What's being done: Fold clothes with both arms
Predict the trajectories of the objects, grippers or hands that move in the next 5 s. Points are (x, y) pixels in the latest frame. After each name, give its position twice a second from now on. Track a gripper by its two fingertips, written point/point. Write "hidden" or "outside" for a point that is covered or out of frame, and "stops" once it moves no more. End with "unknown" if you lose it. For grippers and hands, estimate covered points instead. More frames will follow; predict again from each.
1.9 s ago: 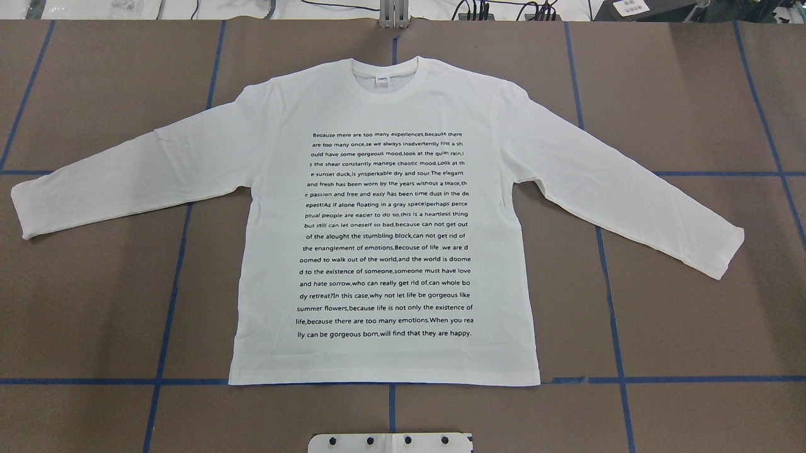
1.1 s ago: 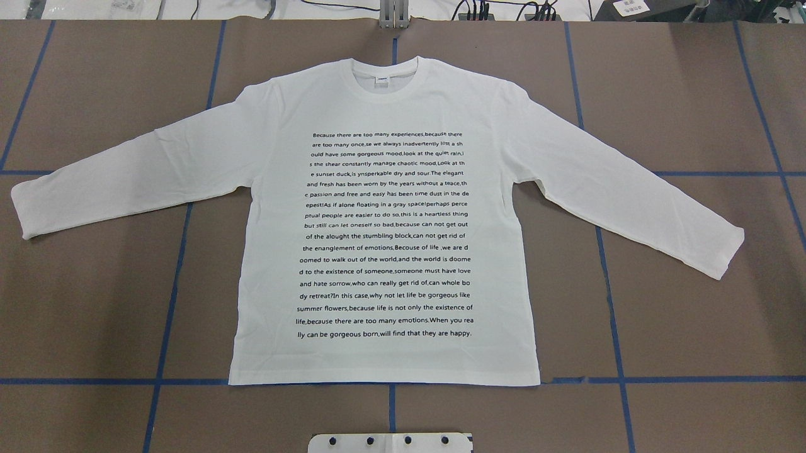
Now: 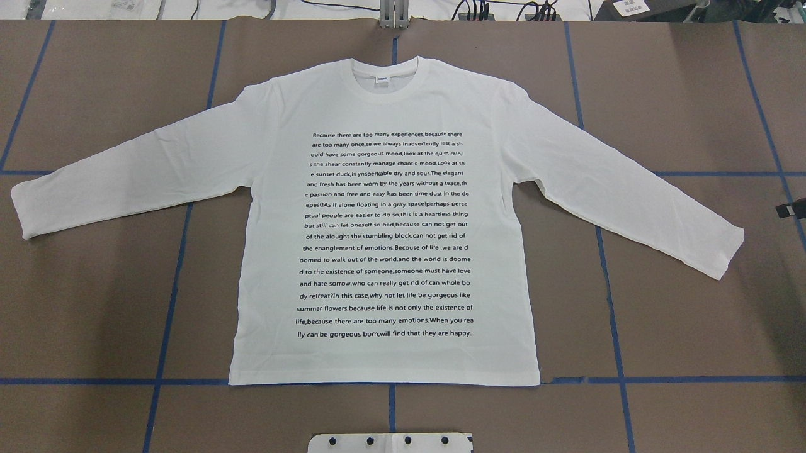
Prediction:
robot's right gripper: (778, 211)/outside (716, 216)/(755, 209) (702, 233)/(741, 227) (708, 240)/(748, 234) (712, 241)/(751, 235) (719, 236)/(743, 233) (722, 229)/(733, 228) (725, 226)/(730, 226) (720, 220)/(721, 220) (671, 190)/(672, 190) (566, 101)/(567, 101)

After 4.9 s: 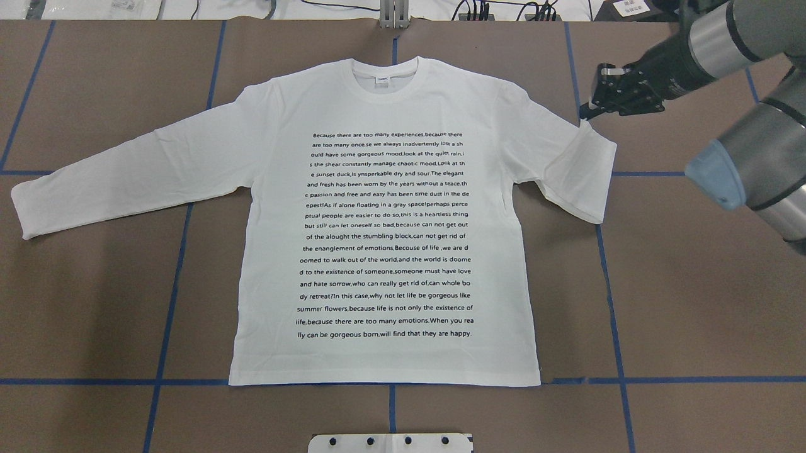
robot's left gripper: outside outside outside outside outside outside outside outside outside/(11, 169) outside/(24, 185) outside/(25, 189)
robot's right gripper: (579, 113)/(580, 113) (455, 11)/(456, 11) (329, 44)/(330, 44) (304, 88)/(305, 88) (296, 102)/(297, 103) (277, 107)/(279, 107) (248, 94)/(286, 101) (263, 86)/(315, 100) (372, 94)/(427, 99) (527, 112)/(585, 109) (563, 119)/(622, 114)

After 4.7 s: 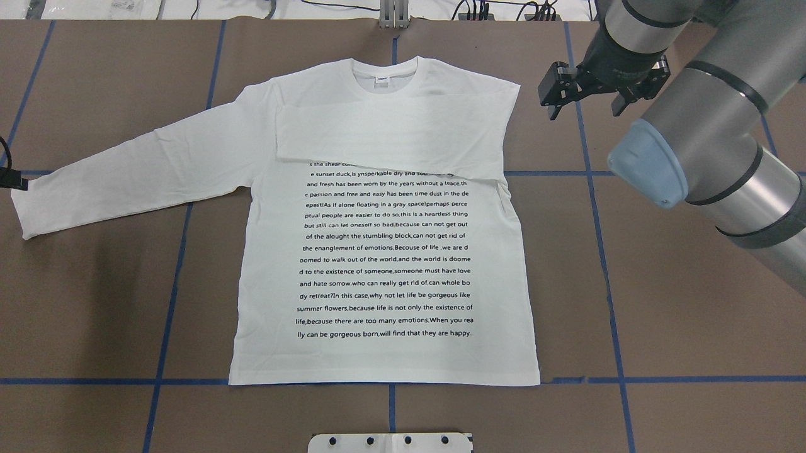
robot's left gripper: outside/(23, 187) outside/(26, 188) outside/(35, 195) (1, 199)/(41, 200) (2, 203)/(37, 203) (8, 204)/(34, 204) (20, 200)/(31, 200) (30, 194)/(31, 194) (41, 188)/(41, 188) (75, 168)/(75, 168) (76, 168)/(77, 168)
robot's right gripper: (550, 115)/(608, 112) (567, 120)/(625, 116) (568, 121)/(627, 116) (568, 121)/(627, 116) (567, 121)/(626, 116) (566, 121)/(625, 116) (567, 120)/(625, 116) (567, 120)/(626, 116) (572, 116)/(631, 112) (596, 112)/(655, 109) (599, 112)/(659, 109)

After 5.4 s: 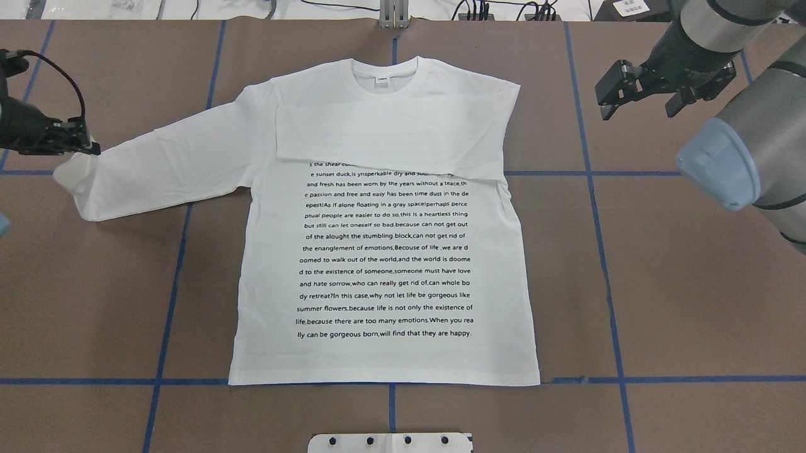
white long-sleeve printed shirt: (361, 220) (372, 222) (383, 225) stops
robot's left gripper: (97, 152)/(97, 152) (209, 118)/(209, 118) (351, 85)/(351, 85) (429, 52)/(429, 52) (459, 81)/(459, 80) (481, 112)/(482, 111) (485, 124)/(485, 124) (505, 144)/(516, 137) (489, 155)/(529, 128) (445, 168)/(488, 145) (364, 185)/(412, 174)
robot's right gripper: (605, 116)/(665, 113) (638, 126)/(698, 121) (700, 145)/(761, 137) (735, 155)/(797, 147) (736, 155)/(799, 147) (735, 153)/(797, 145) (731, 154)/(792, 147) (728, 154)/(789, 147) (727, 154)/(788, 147) (721, 147)/(782, 140) (678, 154)/(737, 151)

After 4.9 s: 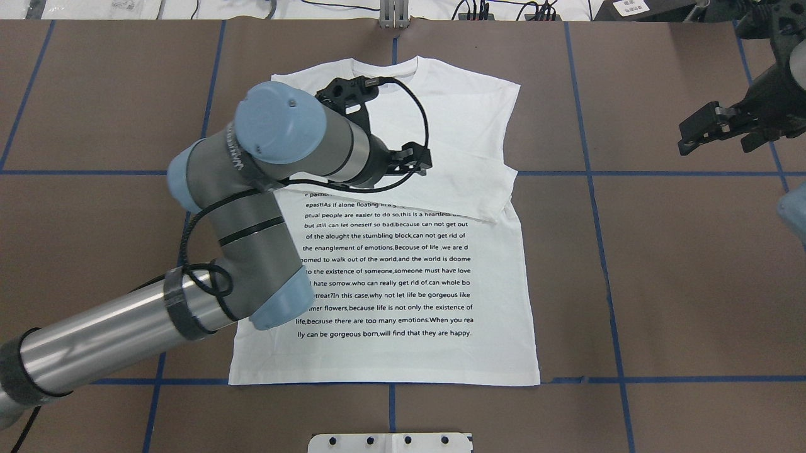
robot's left gripper: (376, 181)/(424, 169) (281, 211)/(329, 214) (237, 230)/(285, 236) stops
robot's right gripper: (684, 150)/(743, 147) (626, 198)/(685, 199) (563, 271)/(623, 274) (513, 333)/(570, 333) (502, 350)/(555, 348) (500, 357)/(552, 356) (509, 366)/(560, 365) (509, 374)/(558, 373) (510, 381)/(558, 379) (512, 383)/(557, 381) (513, 387)/(552, 385)

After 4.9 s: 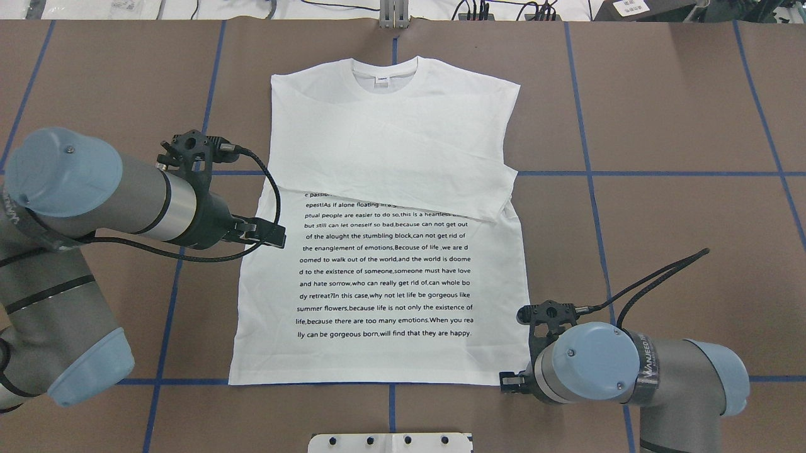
robot's right gripper: (513, 387)/(553, 385) (515, 386)/(549, 385) (516, 384)/(550, 383) (517, 380)/(550, 379) (519, 379)/(549, 379) (520, 379)/(550, 379) (522, 380)/(549, 379) (525, 380)/(548, 379) (524, 382)/(547, 382) (526, 384)/(545, 384) (534, 384)/(535, 384)

